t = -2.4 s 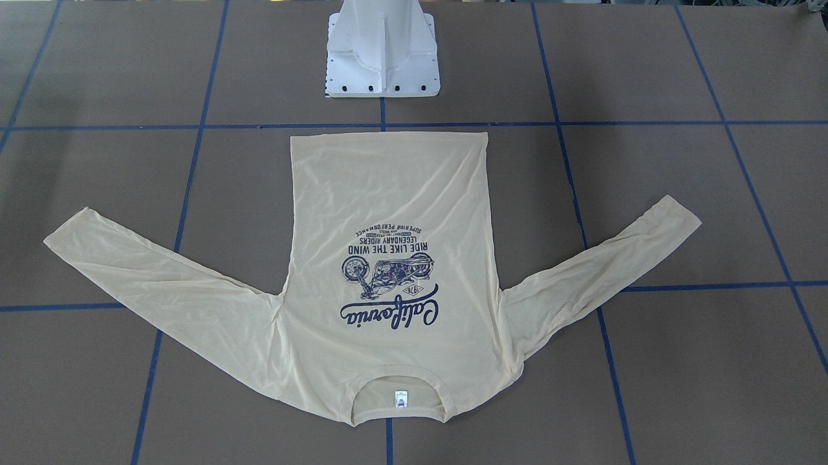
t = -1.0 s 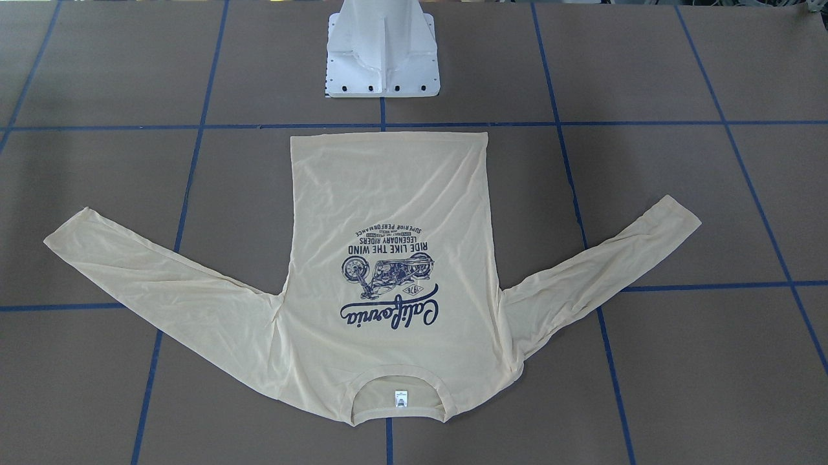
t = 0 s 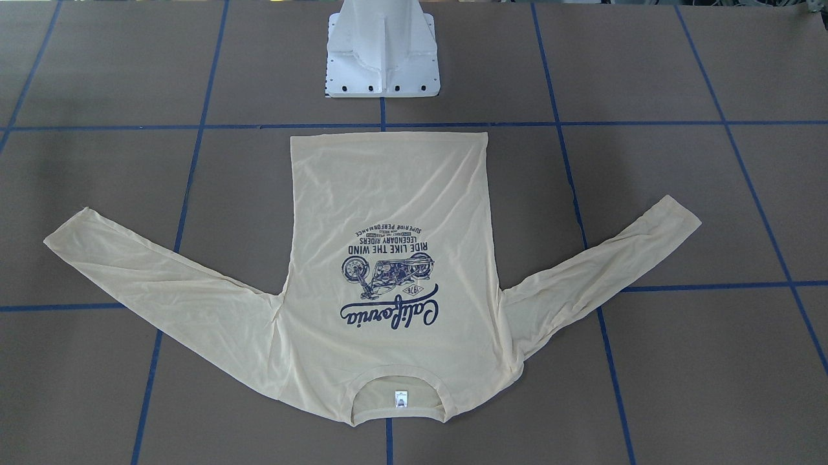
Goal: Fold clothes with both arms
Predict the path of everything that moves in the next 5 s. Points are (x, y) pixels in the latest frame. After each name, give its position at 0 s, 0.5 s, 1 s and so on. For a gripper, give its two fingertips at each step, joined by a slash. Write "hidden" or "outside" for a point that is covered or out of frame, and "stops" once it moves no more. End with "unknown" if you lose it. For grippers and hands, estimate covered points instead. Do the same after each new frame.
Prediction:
robot's right gripper: outside (29, 227)/outside (55, 240)/(10, 247) (70, 241)/(33, 247) (69, 238)/(34, 244) (68, 236)/(36, 240) (66, 237)/(45, 241) (60, 238)/(59, 238) (71, 232)/(70, 232) (193, 240)/(191, 240) (358, 280)/(357, 280)

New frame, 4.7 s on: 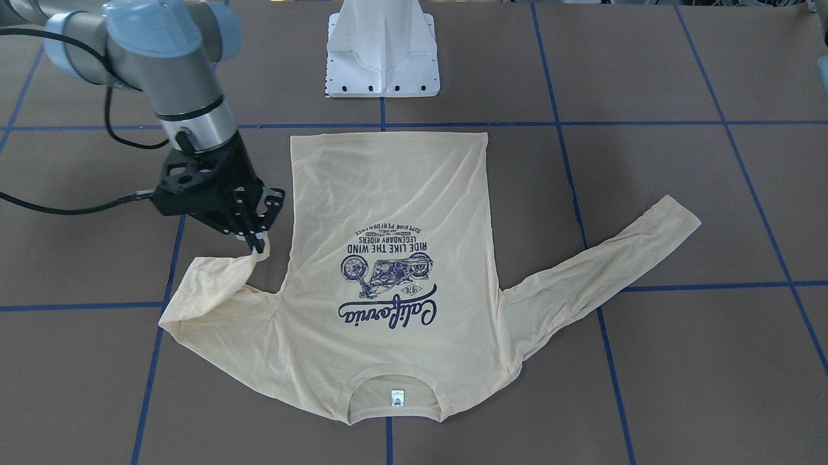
robot's left gripper: outside outside outside outside outside outside/(779, 216) (767, 226)/(718, 210) (741, 232)/(700, 223) (711, 232)/(685, 228) (702, 231)/(676, 226) (701, 230)/(676, 226)
robot's right gripper: (254, 249)/(253, 249) (408, 297)/(407, 297) (495, 298)/(494, 298) (532, 285)/(519, 285) (569, 272)/(511, 269) (484, 275)/(420, 266) (301, 234)/(236, 235) (159, 202)/(90, 209) (108, 195)/(37, 204) stops

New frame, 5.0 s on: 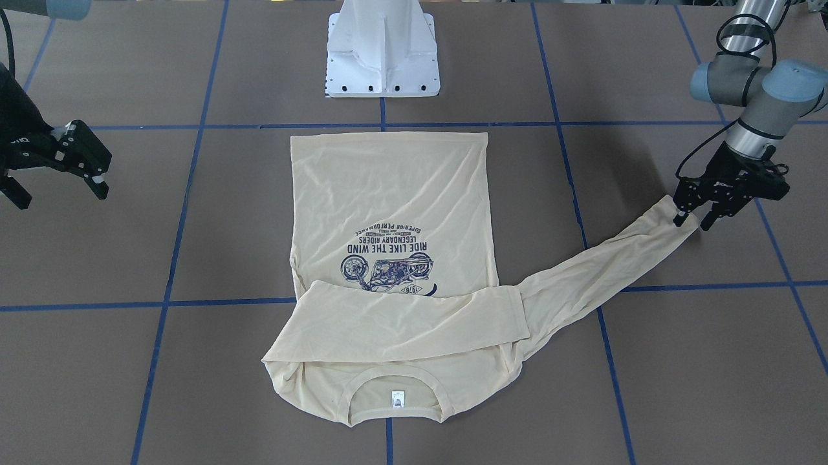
cream long-sleeve shirt: (410, 282) (410, 282) (410, 282) (409, 282) (406, 281) (401, 281) (396, 280) stops
robot's left gripper: (701, 230)/(676, 226) (700, 230)/(676, 226) (689, 228)/(682, 227) (679, 217)/(678, 216) (636, 227)/(635, 227) (549, 240)/(548, 240) (433, 264)/(432, 264) (336, 281)/(334, 282) (291, 300)/(289, 301) (312, 302)/(269, 313) (328, 278)/(272, 282)
robot's right gripper: (104, 195)/(33, 204) (105, 194)/(33, 204) (104, 194)/(33, 203) (106, 194)/(34, 203) (106, 195)/(34, 204) (106, 196)/(34, 205) (92, 192)/(20, 203) (9, 183)/outside outside outside outside

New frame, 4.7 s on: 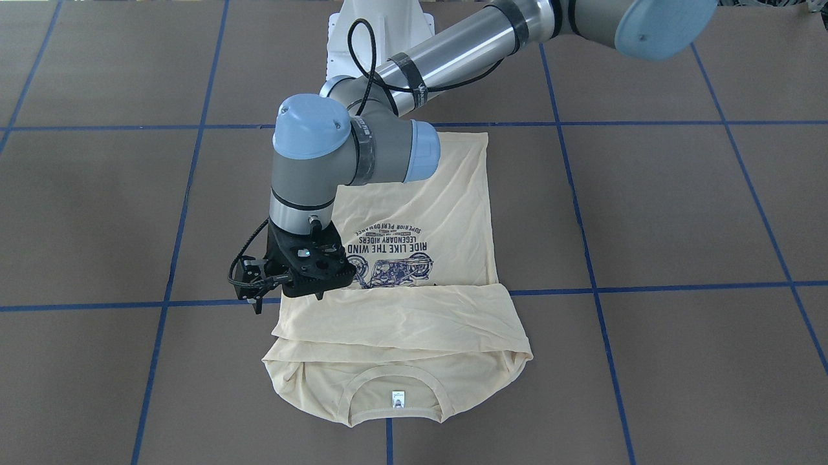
robot's left gripper: (315, 297)/(260, 308) (356, 263)/(301, 263) (466, 208)/(418, 196) (495, 170)/(449, 157) (507, 156)/(468, 147) (496, 146)/(463, 140) (493, 149)/(467, 145) (486, 144)/(464, 140) (484, 140)/(463, 136) (487, 140)/(469, 138) (478, 138)/(477, 138)
robot's right gripper: outside (15, 175)/outside (139, 165)/(80, 171) (241, 135)/(191, 138) (270, 116)/(222, 118) stops

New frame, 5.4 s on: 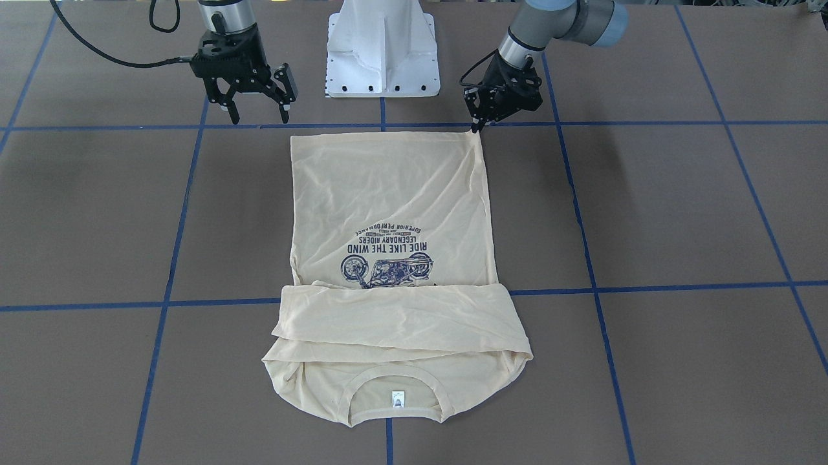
cream long-sleeve shirt: (392, 279) (392, 279) (392, 279) (392, 279) (392, 279) (392, 279) (392, 279) (392, 279) (392, 279) (390, 259) (386, 220)
robot's left gripper: (474, 133)/(473, 133) (472, 131)/(471, 130) (471, 130)/(470, 130) (471, 130)/(470, 130) (471, 130)/(470, 130) (470, 130)/(470, 130) (469, 130)/(469, 129) (468, 129)/(468, 129) (468, 129)/(467, 129) (466, 128)/(466, 127) (463, 90)/(463, 90)
robot's right gripper: (285, 123)/(240, 123) (312, 135)/(278, 136) (312, 138)/(290, 139) (308, 142)/(286, 143) (305, 145)/(287, 145) (305, 145)/(289, 145) (303, 145)/(287, 145) (302, 145)/(289, 146) (302, 145)/(291, 145) (296, 144)/(295, 144) (287, 101)/(286, 102)

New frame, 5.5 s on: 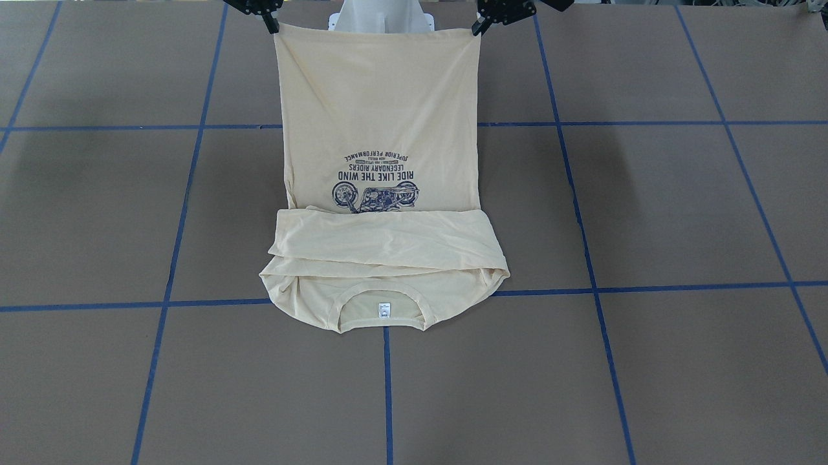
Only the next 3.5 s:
cream long-sleeve shirt: (382, 178) (382, 201) (382, 227) (383, 244) (384, 250) stops
robot's left gripper: (475, 37)/(474, 37) (481, 85)/(481, 85) (478, 157)/(478, 157) (490, 198)/(490, 198) (494, 245)/(494, 245) (494, 275)/(493, 275) (511, 255)/(485, 252) (529, 225)/(489, 216)
robot's right gripper: (276, 33)/(275, 33) (267, 71)/(266, 71) (261, 141)/(260, 141) (254, 202)/(252, 202) (266, 270)/(265, 270) (260, 303)/(258, 302) (267, 310)/(222, 304) (265, 301)/(211, 297)

